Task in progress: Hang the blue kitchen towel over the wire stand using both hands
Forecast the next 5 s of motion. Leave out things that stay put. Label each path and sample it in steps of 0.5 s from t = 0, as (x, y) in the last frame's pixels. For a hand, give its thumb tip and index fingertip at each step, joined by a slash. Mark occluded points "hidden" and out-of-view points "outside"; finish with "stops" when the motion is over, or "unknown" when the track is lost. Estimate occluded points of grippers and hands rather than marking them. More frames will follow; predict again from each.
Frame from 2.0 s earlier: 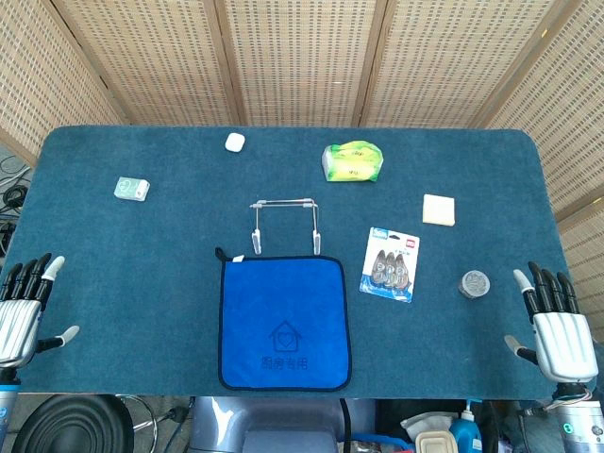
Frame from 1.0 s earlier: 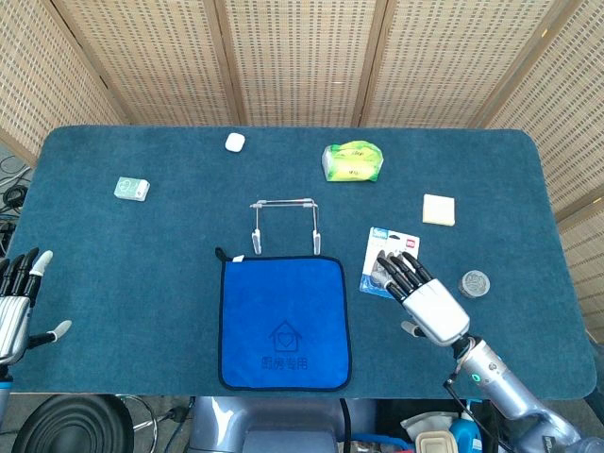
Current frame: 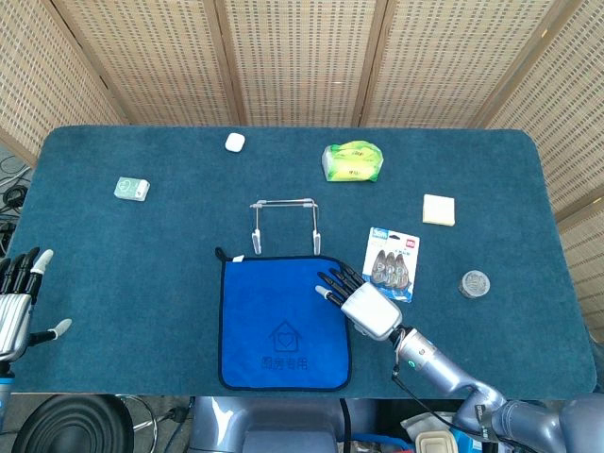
left robot hand: (70, 320)/(51, 251) (69, 320)/(48, 250) (68, 319)/(47, 249) (68, 319)/(47, 249) (71, 320)/(53, 250) (102, 314)/(111, 253) (165, 319)/(201, 281) (200, 322)/(240, 292) (211, 324)/(249, 291) (219, 324)/(257, 290) (227, 321)/(265, 290)
right robot hand: (354, 325)/(316, 288) (345, 322)/(311, 290) (333, 322)/(300, 295) (325, 318)/(303, 303) (319, 316)/(305, 307) (318, 316)/(305, 309) (319, 315)/(306, 306) stops

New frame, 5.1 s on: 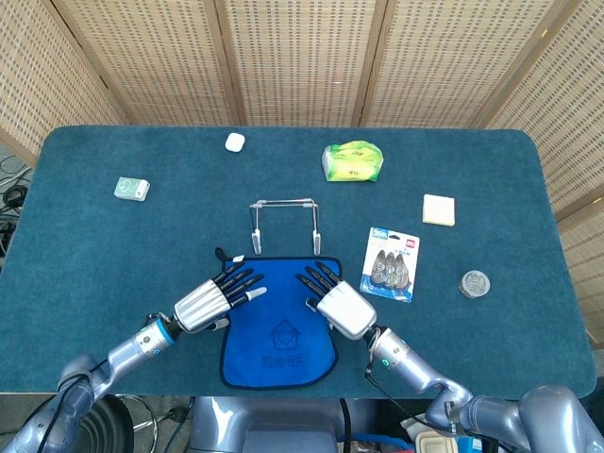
blue kitchen towel: (279, 322) (281, 321) (282, 319) (282, 313) (283, 294) (288, 261) (293, 228) (289, 214) (281, 212) (280, 218) (283, 222)
left robot hand: (228, 321)/(266, 290) (232, 316)/(258, 297) (232, 313)/(243, 304) (228, 306)/(234, 299) (230, 285)/(235, 277) (235, 251)/(239, 242) (239, 219)/(243, 210) (230, 203)/(233, 194) (216, 198)/(217, 189) (217, 204)/(217, 195) (221, 210)/(224, 196)
right robot hand: (319, 312)/(309, 304) (320, 312)/(309, 304) (322, 311)/(312, 303) (318, 306)/(308, 297) (312, 281)/(302, 272) (319, 243)/(310, 233) (330, 207)/(322, 197) (334, 193)/(327, 183) (332, 195)/(326, 185) (331, 202)/(324, 192) (335, 208)/(327, 191)

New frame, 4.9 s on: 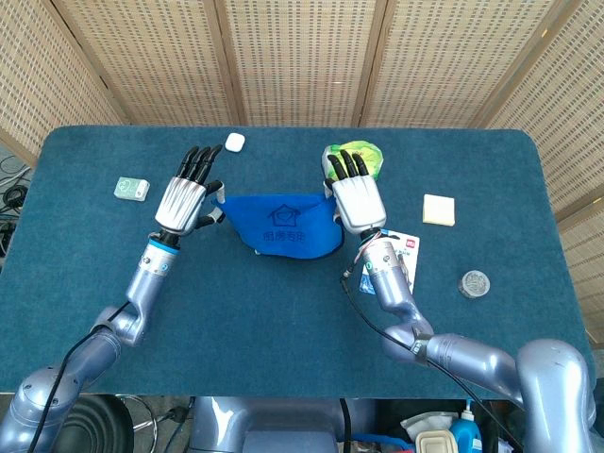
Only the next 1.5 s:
left robot hand: (221, 210)/(222, 201) (222, 213)/(235, 175) (221, 218)/(226, 157) (204, 217)/(205, 154)
right robot hand: (334, 207)/(327, 195) (337, 214)/(323, 176) (337, 224)/(321, 167) (359, 230)/(343, 168)

